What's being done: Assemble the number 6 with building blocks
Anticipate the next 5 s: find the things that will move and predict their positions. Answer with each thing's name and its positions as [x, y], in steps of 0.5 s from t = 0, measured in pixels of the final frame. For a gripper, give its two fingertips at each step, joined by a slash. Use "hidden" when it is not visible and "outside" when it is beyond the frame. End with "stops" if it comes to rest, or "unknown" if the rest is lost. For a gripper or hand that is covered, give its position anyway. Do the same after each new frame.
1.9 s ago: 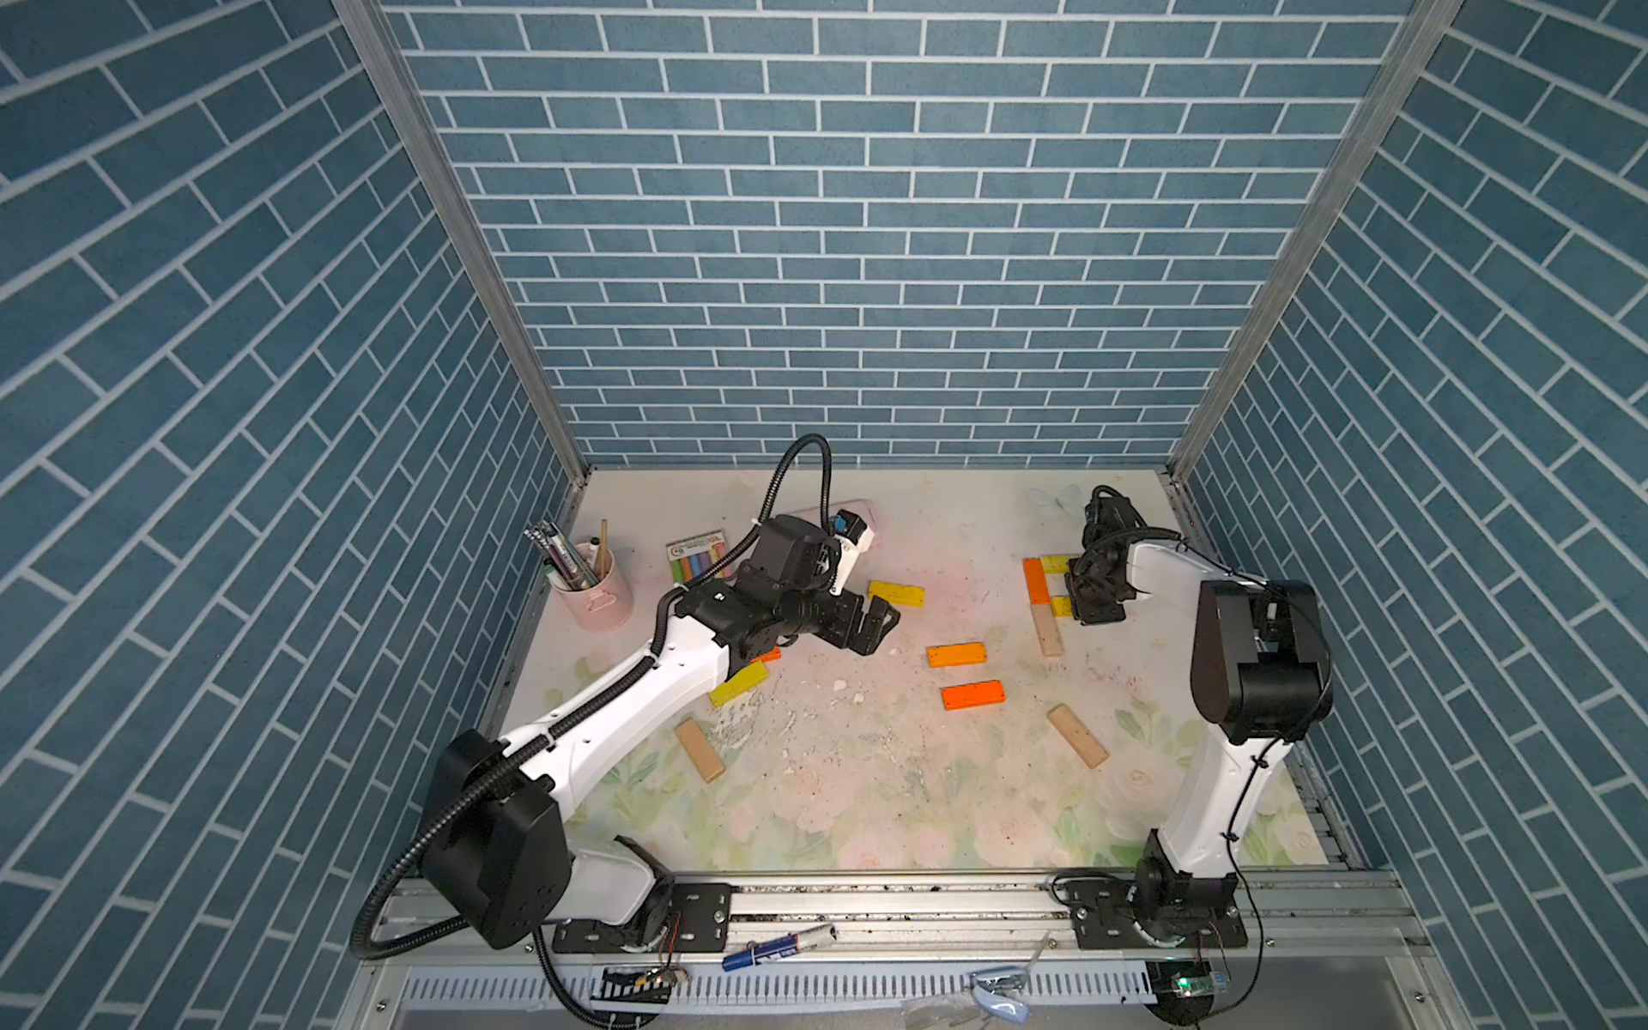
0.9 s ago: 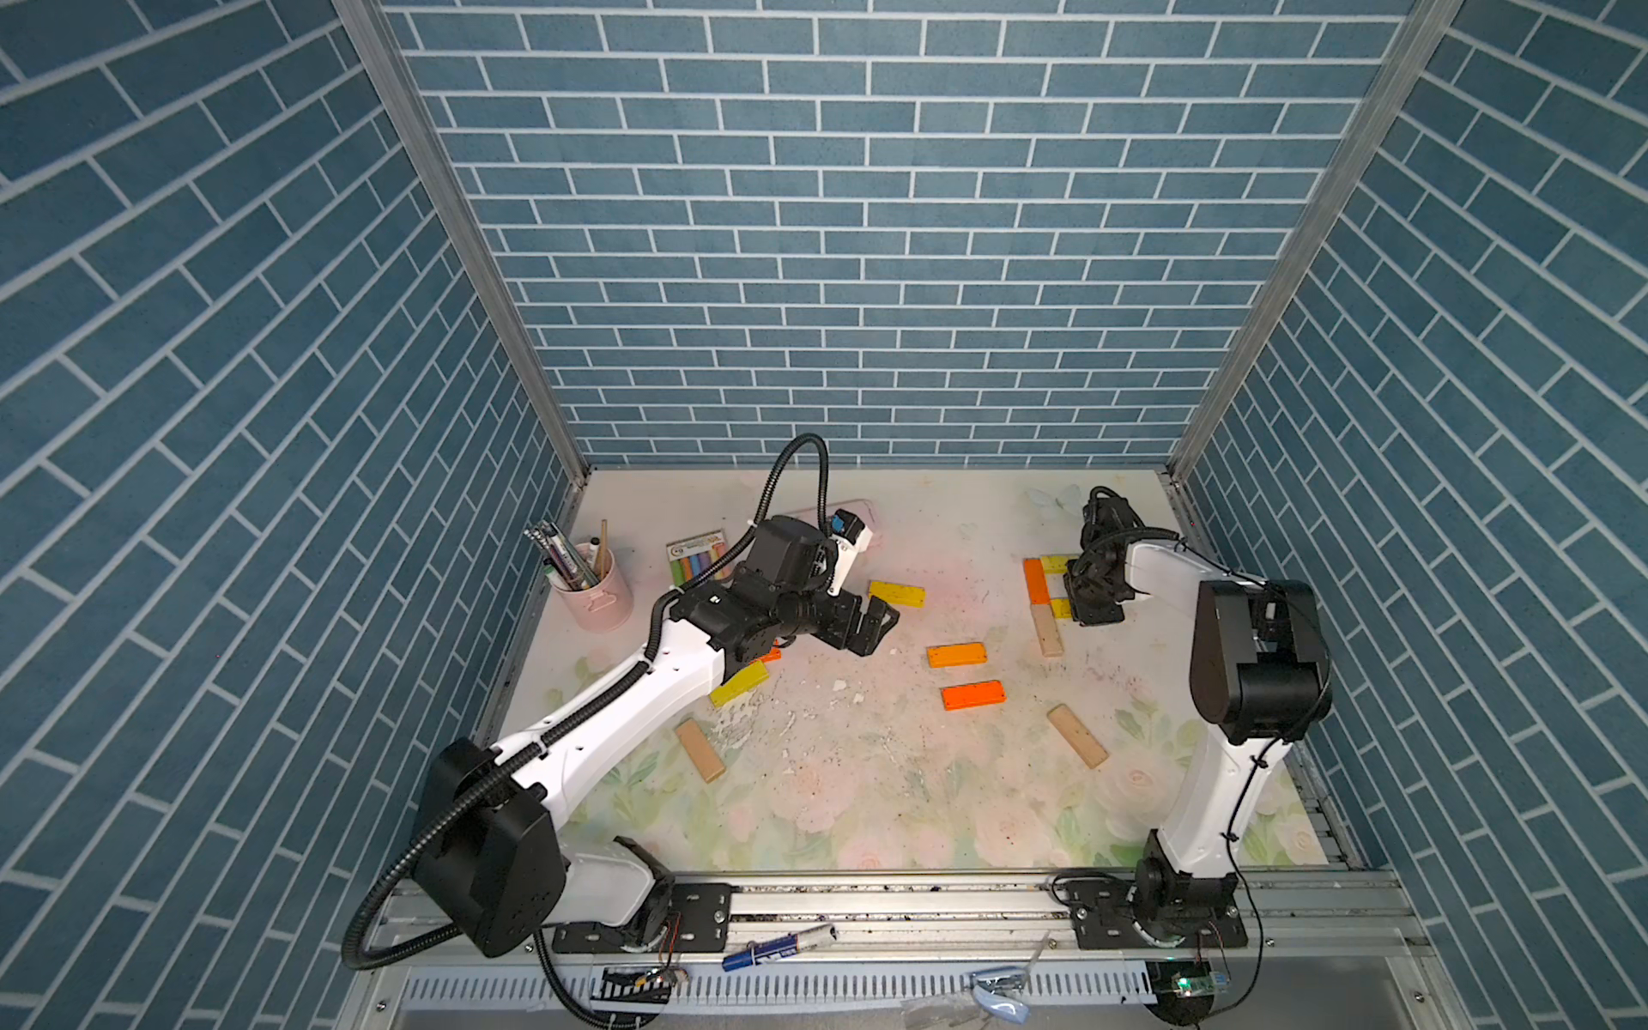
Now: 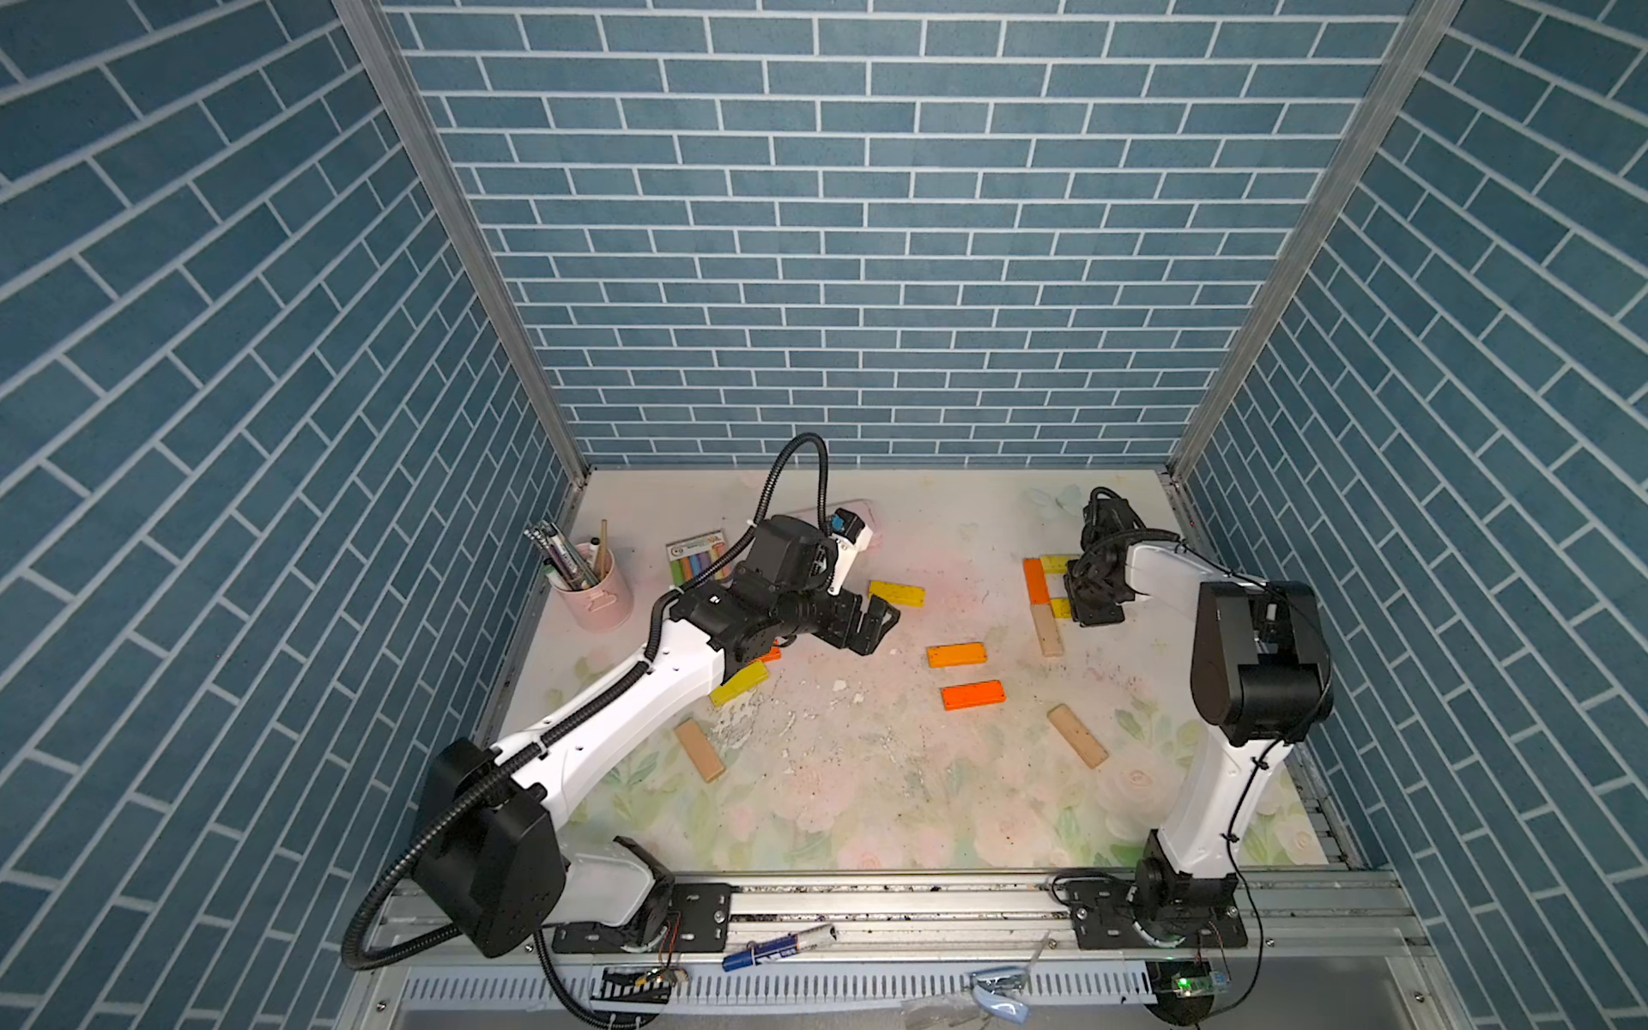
plain wooden block: [1076, 734] [1076, 734] [1076, 734] [1076, 734] [1076, 734] [1076, 734] [1076, 734] [1076, 734] [1073, 737] [1069, 741] [1094, 679]
right gripper: [1081, 621]/[1076, 595] [1081, 621]/[1076, 595] [1081, 623]/[1076, 597] [1081, 623]/[1076, 597] [1081, 625]/[1076, 597] [1097, 628]/[1085, 593] [1057, 680]/[1100, 688] [1051, 714]/[1100, 719] [1053, 722]/[1092, 723] [1055, 726]/[1083, 726] [1083, 665]/[1109, 667]

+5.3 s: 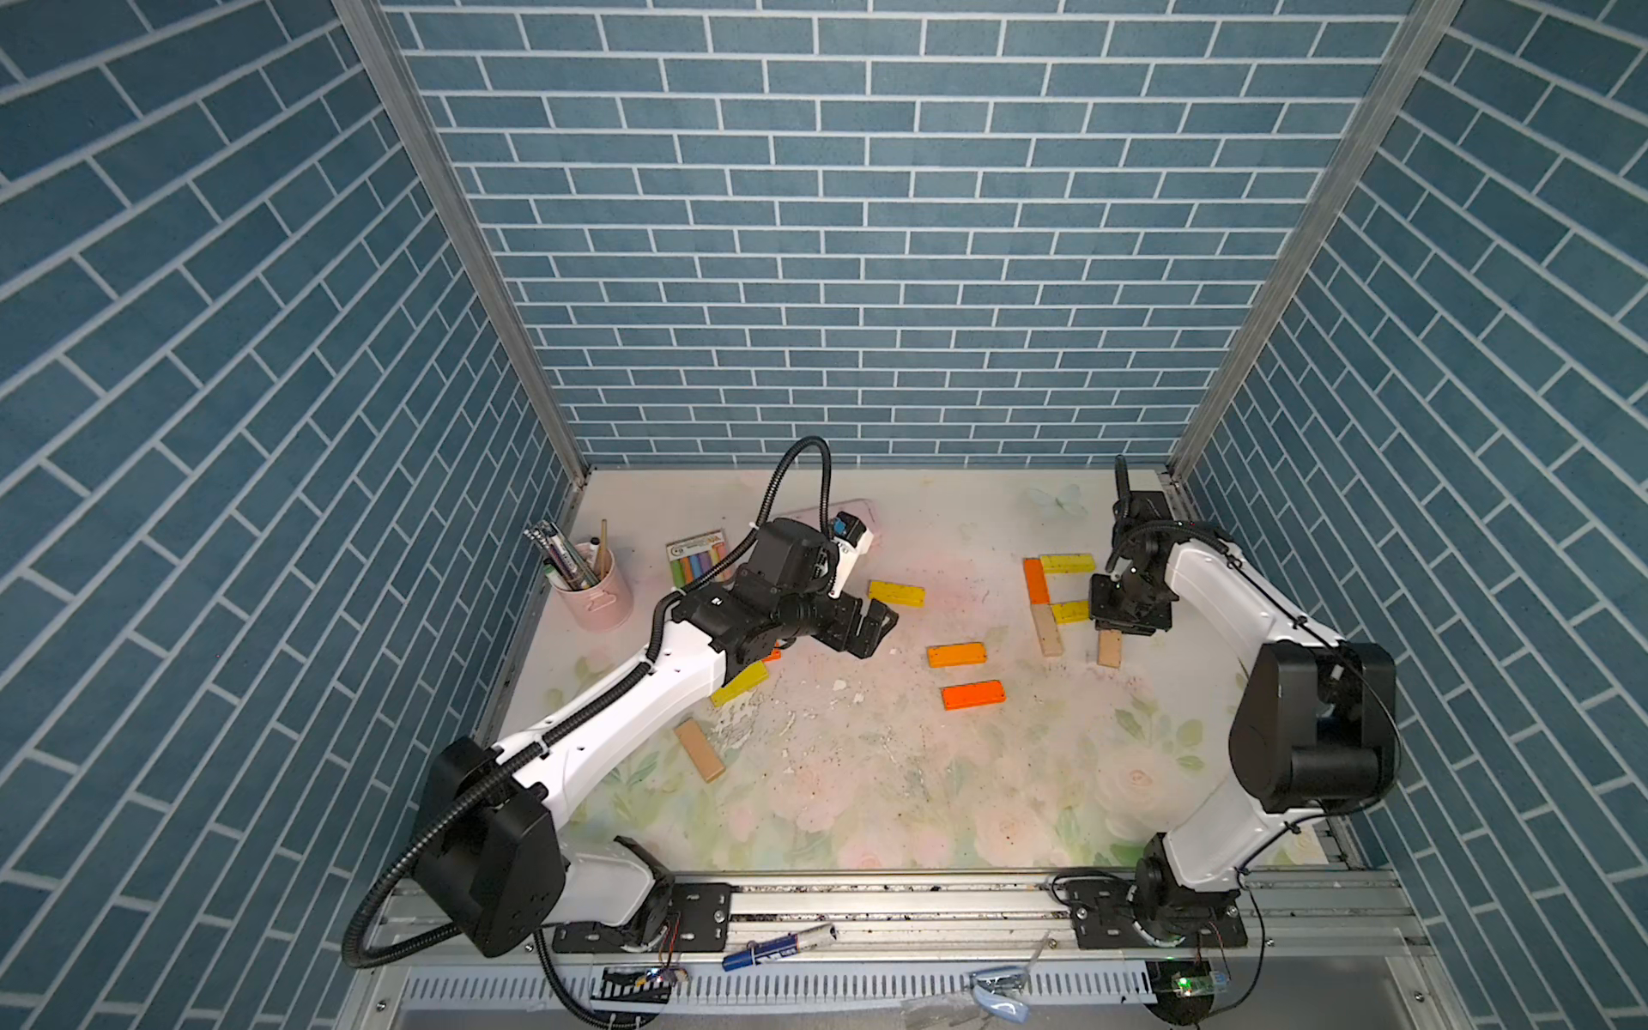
right gripper: [1100, 628]/[1125, 631] [1102, 644]/[1128, 644] [1103, 632]/[1133, 632] [1111, 604]/[1133, 606] [1109, 590]/[1124, 595] [1105, 586]/[1120, 591] [1102, 592]/[1118, 597] stops

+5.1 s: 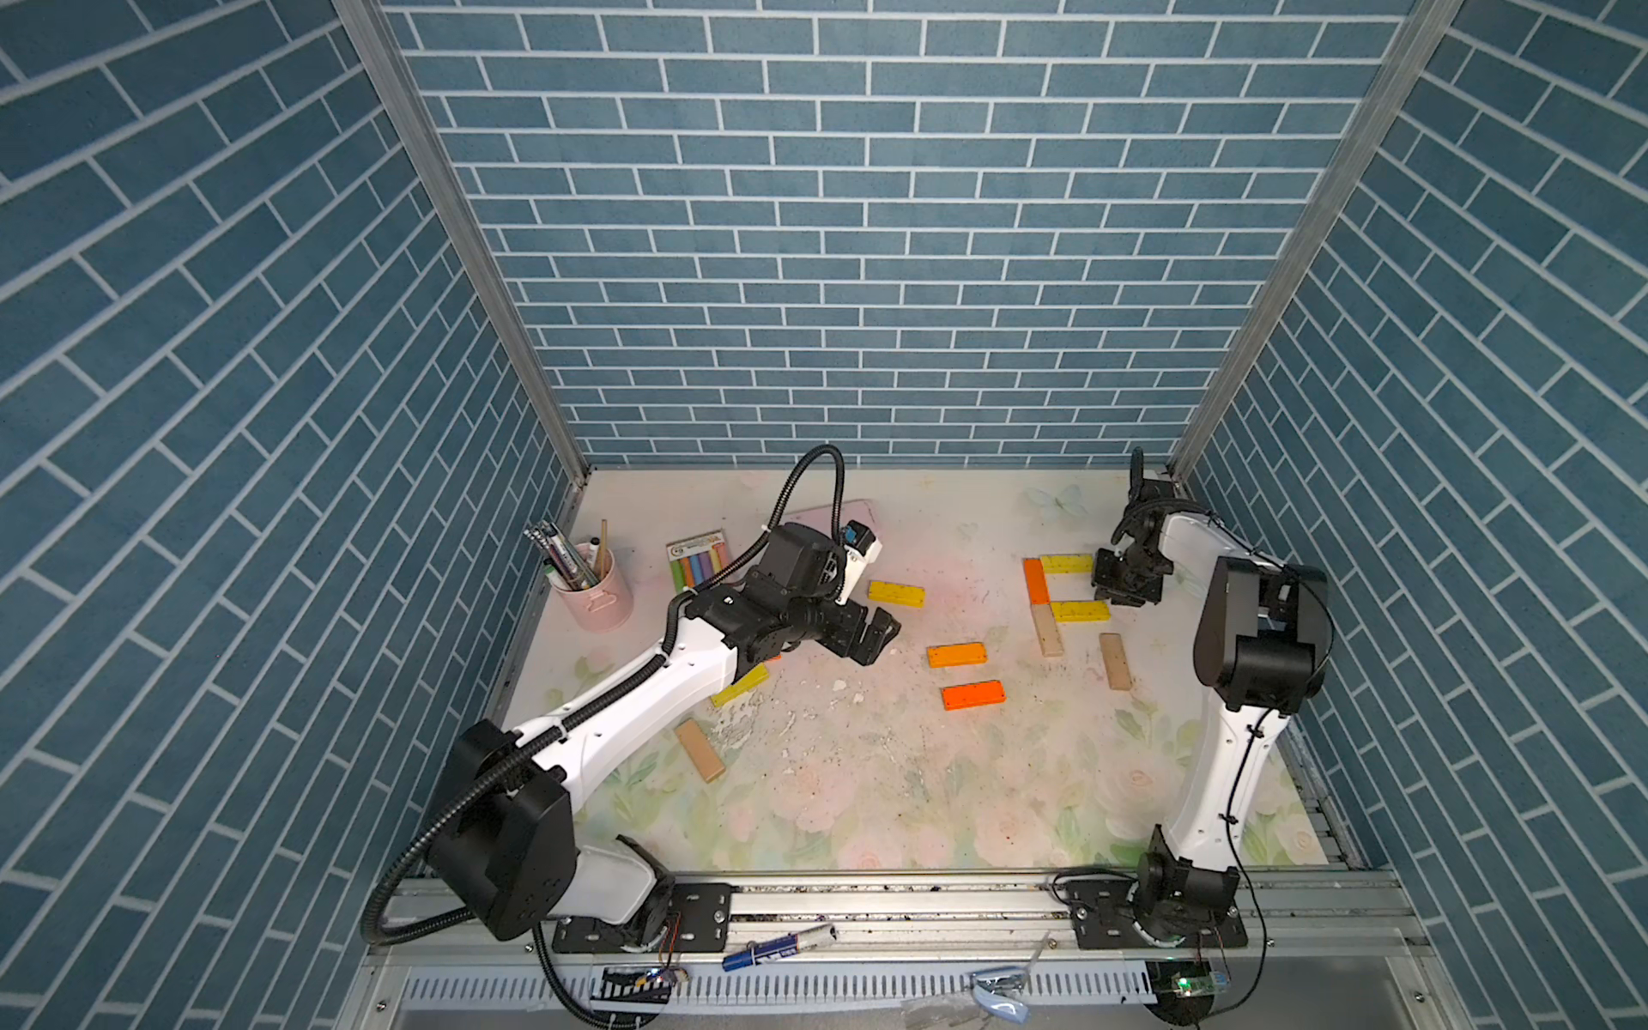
right gripper: [1097, 600]/[1112, 605] [1100, 610]/[1115, 615] [1105, 628]/[1130, 636] [1097, 649]/[1130, 651] stops

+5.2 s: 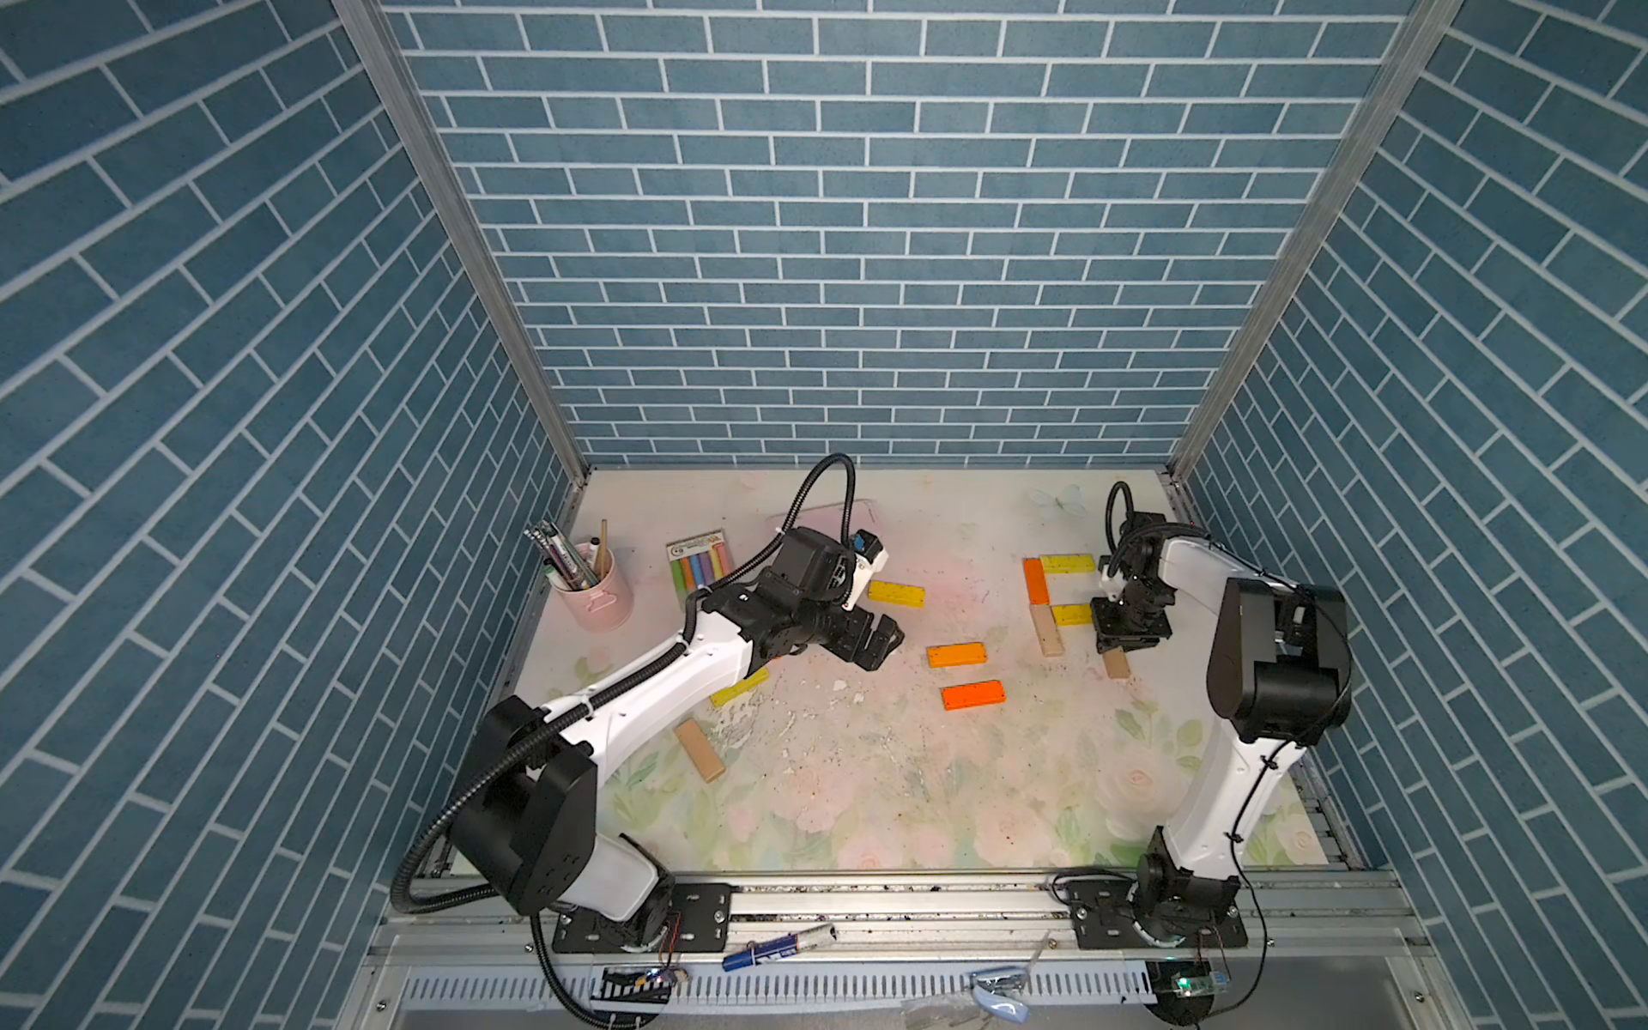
right gripper: [1100, 644]/[1125, 641] [1094, 644]/[1120, 639] [1092, 641]/[1118, 636] [1082, 632]/[1118, 627] [1084, 614]/[1123, 611] [1081, 628]/[1125, 626] [1075, 626]/[1122, 625] [1071, 628]/[1119, 631] [1073, 632]/[1119, 634] [1080, 644]/[1125, 644] [1089, 646]/[1120, 646]

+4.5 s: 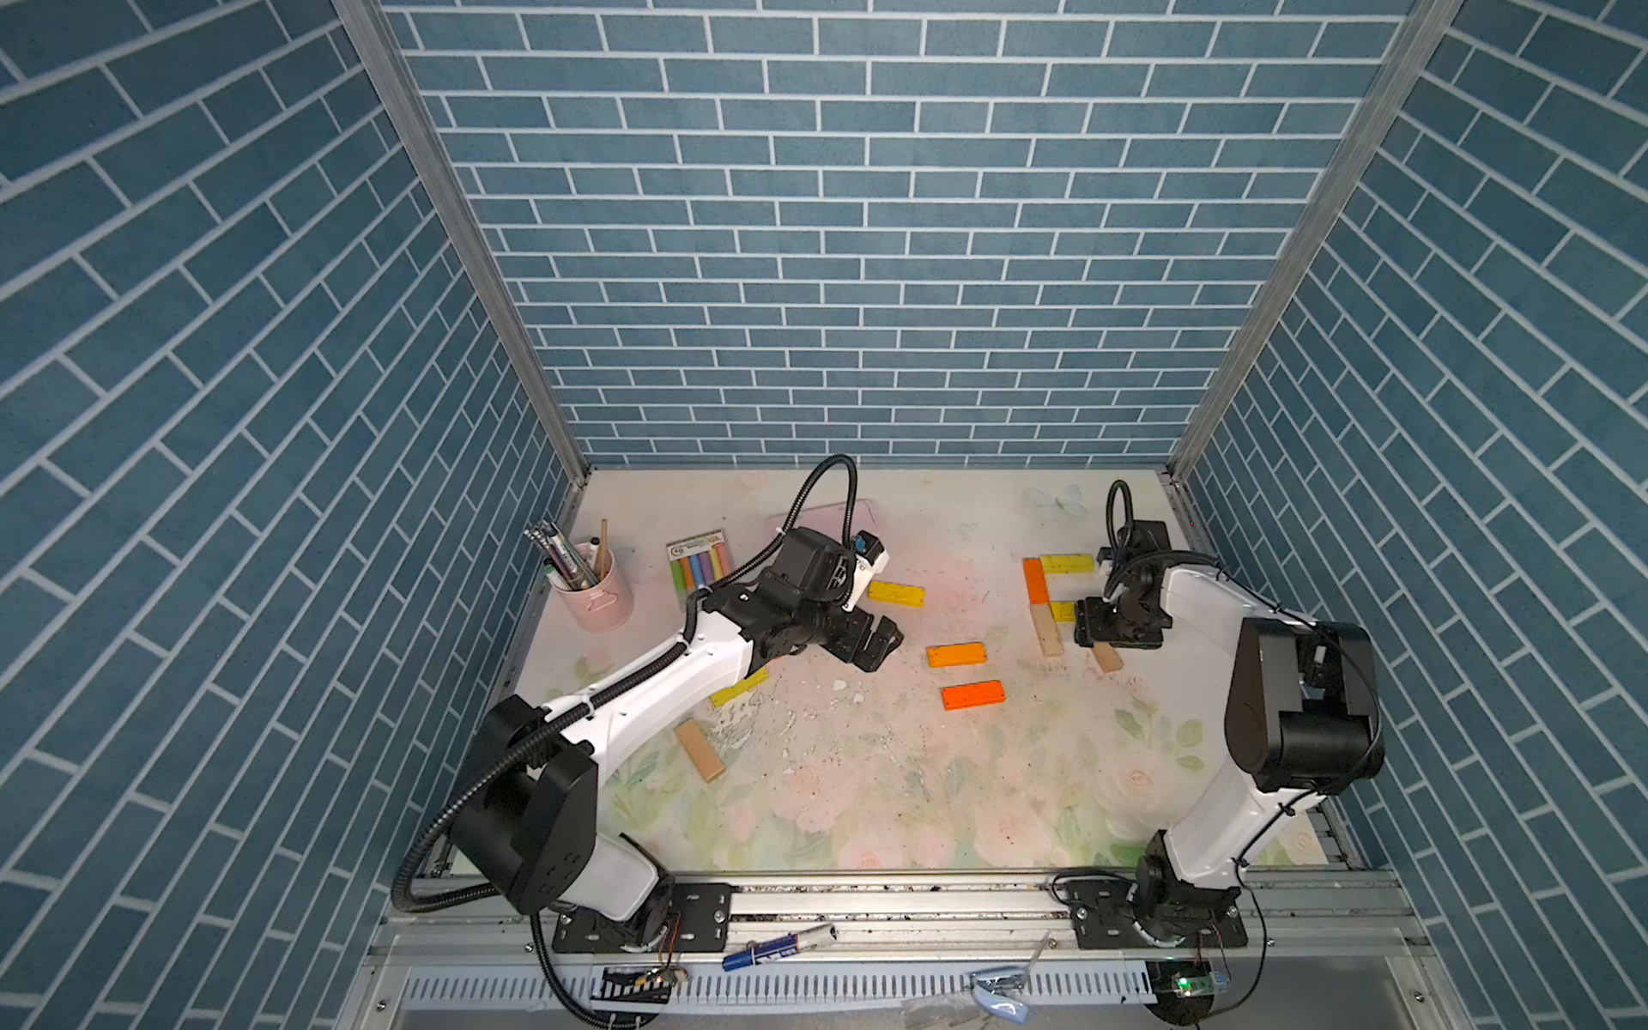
left gripper: [865, 667]/[891, 631] [865, 667]/[891, 631] [865, 667]/[891, 631] [865, 667]/[891, 631] [865, 669]/[894, 633] [864, 668]/[890, 631] [860, 664]/[881, 626] [855, 662]/[875, 623] [837, 641]/[850, 597] stops
right gripper: [1079, 644]/[1125, 644] [1089, 646]/[1120, 646] [1089, 646]/[1115, 646] [1095, 649]/[1121, 646] [1100, 649]/[1126, 646] [1089, 643]/[1124, 642] [1061, 628]/[1115, 631] [1004, 664]/[1058, 667] [940, 667]/[940, 633] stops

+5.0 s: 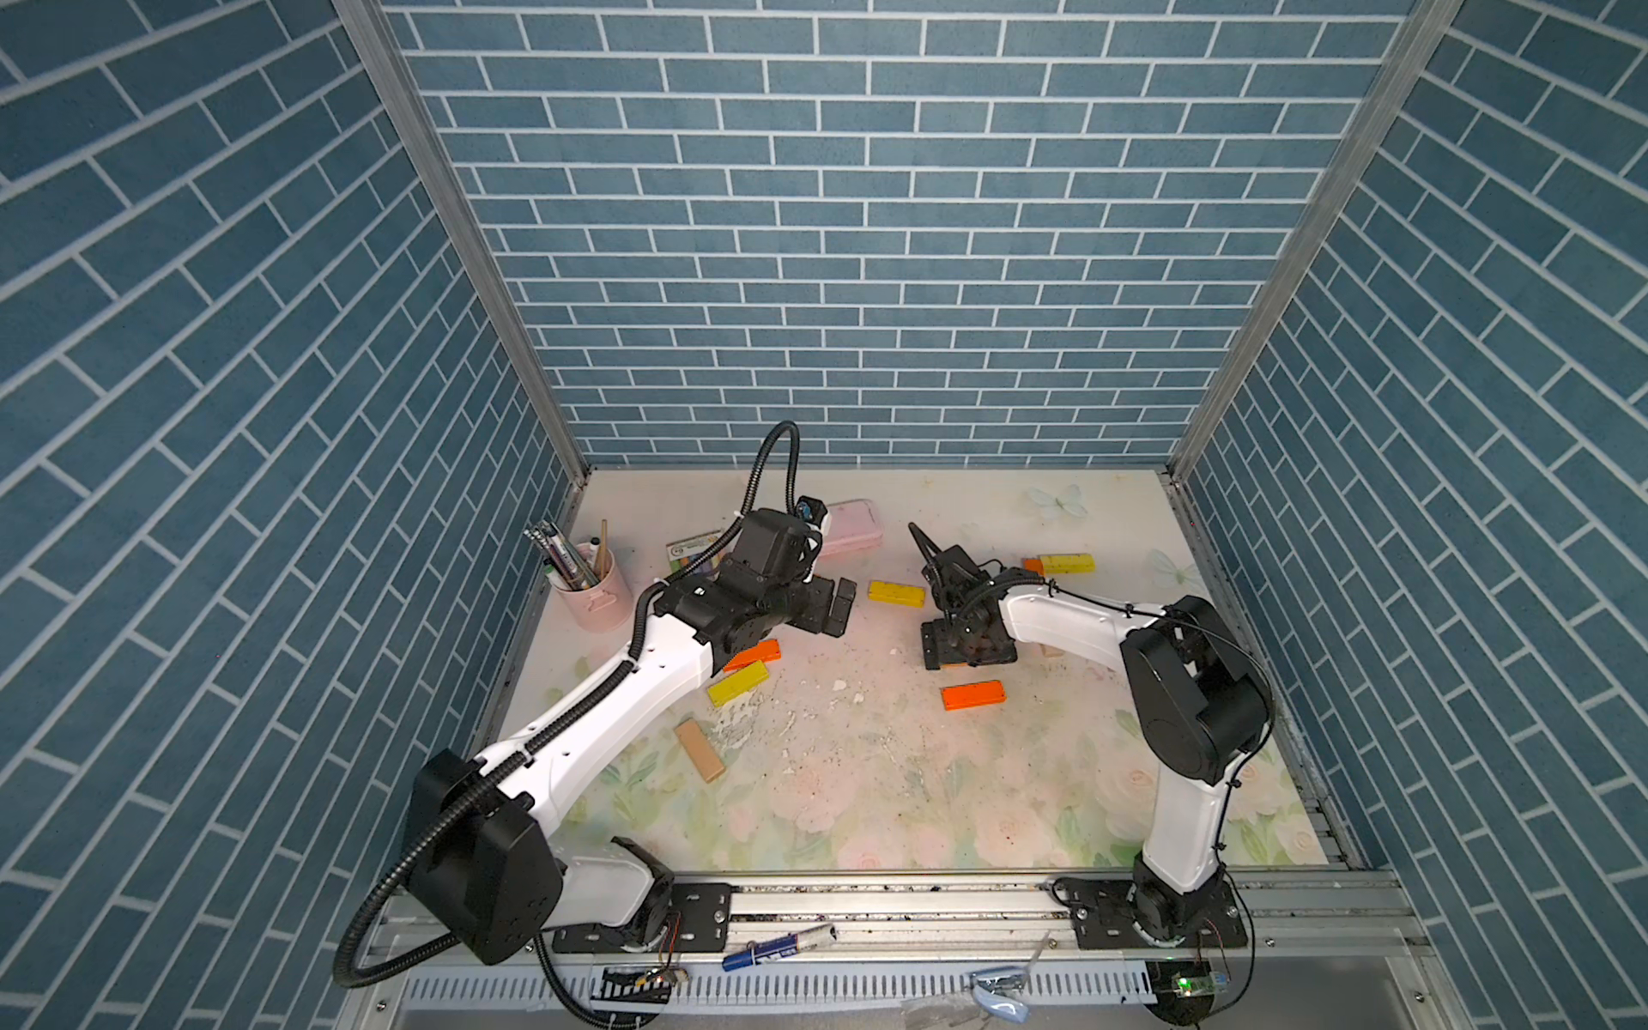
right gripper: [948, 667]/[945, 641] [1015, 695]/[1012, 667] [1041, 716]/[1040, 690] [1034, 701]/[1038, 675] [1028, 679]/[1038, 651] [1019, 694]/[1034, 667] [1017, 703]/[1035, 677] [1025, 700]/[1038, 675] [1035, 698]/[1043, 672] [1043, 690]/[1048, 664] [1048, 685]/[1053, 659]

